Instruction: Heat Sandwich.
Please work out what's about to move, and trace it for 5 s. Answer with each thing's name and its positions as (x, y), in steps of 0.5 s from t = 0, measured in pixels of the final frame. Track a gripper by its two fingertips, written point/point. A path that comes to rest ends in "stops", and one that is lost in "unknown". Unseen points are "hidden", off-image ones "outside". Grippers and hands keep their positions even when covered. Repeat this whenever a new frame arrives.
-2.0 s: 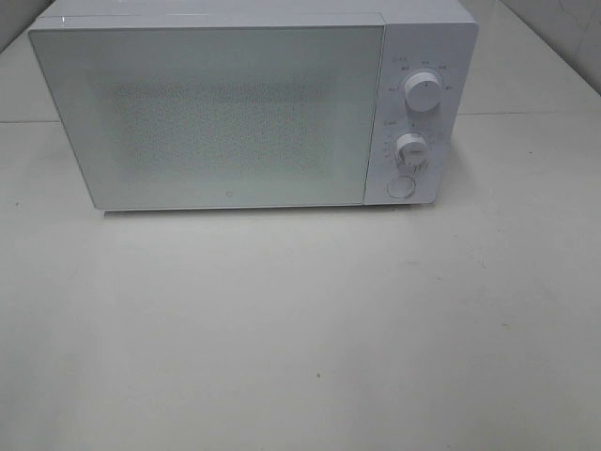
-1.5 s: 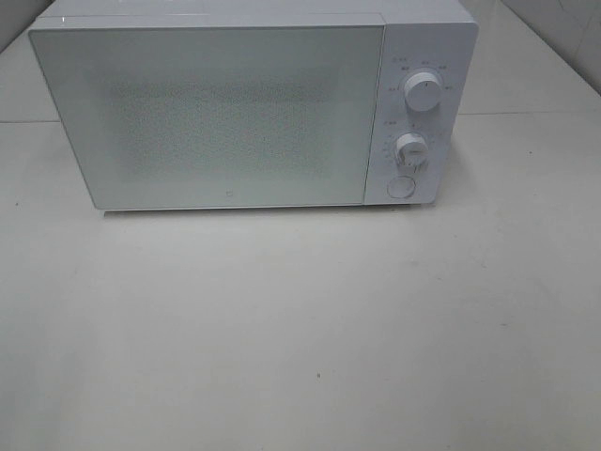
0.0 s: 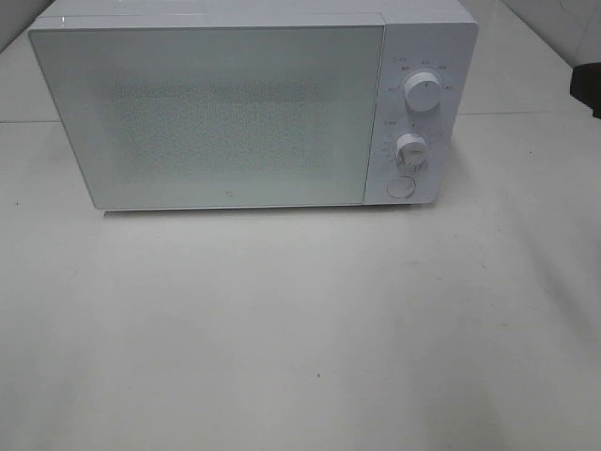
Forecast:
black robot gripper: (575, 70)/(575, 73) (555, 109)/(562, 111) (512, 154)/(522, 156) (440, 195)/(449, 197) (403, 205)/(412, 207) (405, 198)/(415, 200) (425, 185)/(432, 193) (435, 201)/(436, 210) (431, 213)/(431, 221) (419, 210)/(419, 217) (404, 193)/(404, 199)

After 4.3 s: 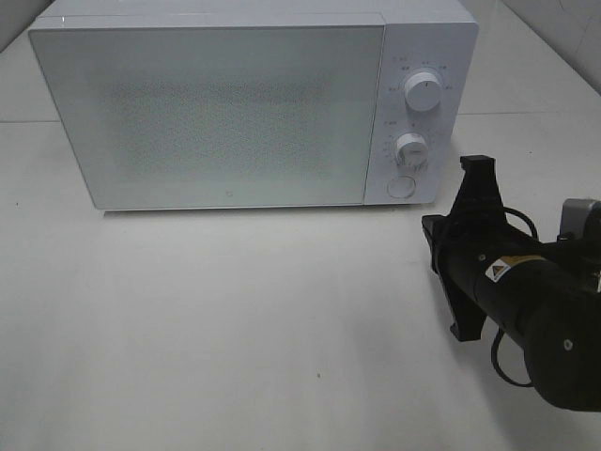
white microwave door: (218, 116) (218, 116) (218, 116) (218, 116) (218, 116) (204, 132) (168, 170) (133, 208) (126, 216) stops
black robot gripper: (427, 218)/(427, 225) (407, 198)/(407, 205) (400, 188)/(400, 195) (398, 184)/(398, 191) (398, 182)/(398, 189) (397, 182)/(397, 188) (396, 182)/(396, 189) (395, 183)/(395, 190) (393, 188)/(393, 194) (390, 193)/(392, 199) (388, 197)/(390, 202)

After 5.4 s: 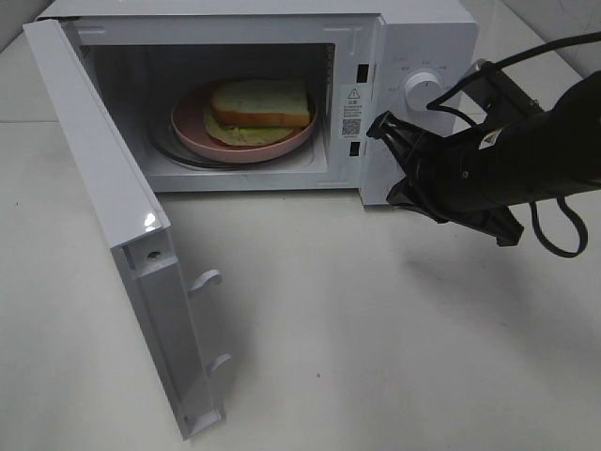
black robot gripper: (388, 196)/(392, 201) (396, 227)/(401, 236) (413, 237)/(428, 254) (427, 230)/(431, 240) (445, 264)/(455, 244) (438, 243)/(445, 200) (390, 210)/(395, 162) (337, 196)/(340, 146) (292, 182)/(295, 136) (269, 178)/(270, 130) (256, 173)/(258, 128)

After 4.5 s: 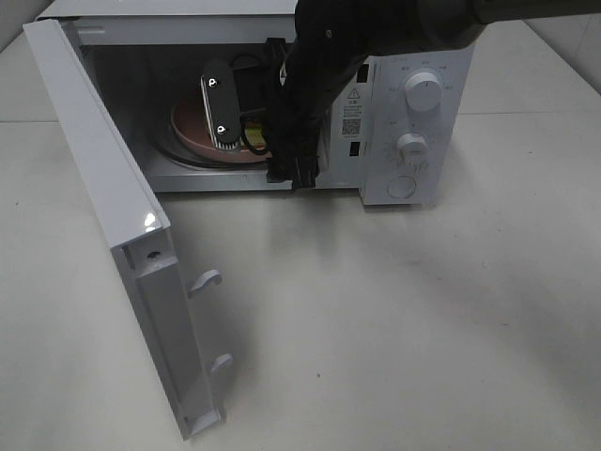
pink plate: (243, 122) (243, 122) (243, 122) (248, 115) (250, 116) (248, 129) (241, 130) (239, 137) (266, 157) (304, 166) (354, 178)
sandwich: (257, 113) (257, 113) (257, 113) (261, 109) (262, 111) (259, 124) (251, 123) (249, 131) (276, 150) (314, 158) (364, 169)
black robot gripper: (269, 178)/(270, 130) (256, 173)/(258, 128) (251, 167)/(252, 135) (253, 160)/(253, 146) (255, 160)/(255, 150) (265, 170)/(264, 161) (274, 170)/(271, 161) (290, 178)/(286, 168) (329, 196)/(326, 186) (373, 206)/(369, 196) (429, 222)/(425, 211)

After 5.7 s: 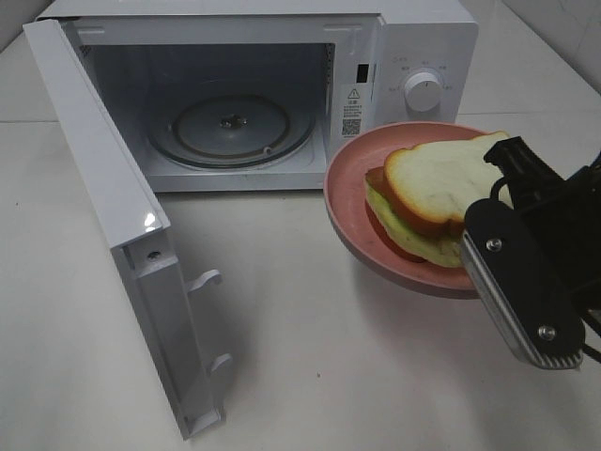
pink plate: (440, 210) (511, 214) (582, 219) (596, 221) (599, 221) (599, 230) (599, 245) (599, 255) (599, 264) (599, 270) (599, 271)
sandwich: (451, 199) (524, 204) (597, 209) (599, 211) (599, 211) hidden hidden hidden hidden hidden hidden
black robot gripper: (523, 258)/(519, 247) outside outside outside outside outside outside outside (588, 293)/(595, 279) (573, 301)/(594, 277) (554, 281)/(574, 252)

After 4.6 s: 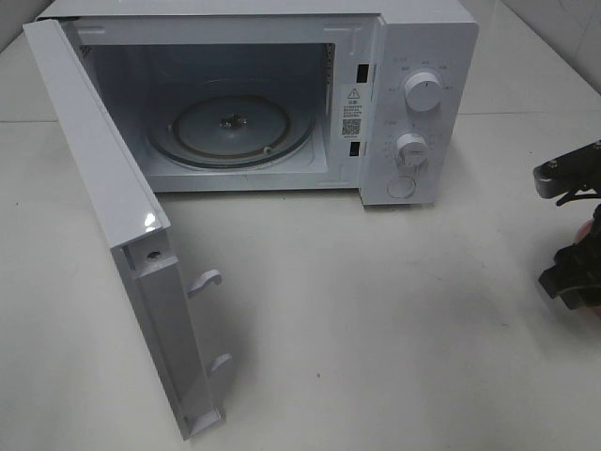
black robot gripper: (570, 303)/(593, 276) (550, 276)/(569, 246) (588, 252)/(597, 231) outside outside outside outside outside outside outside outside

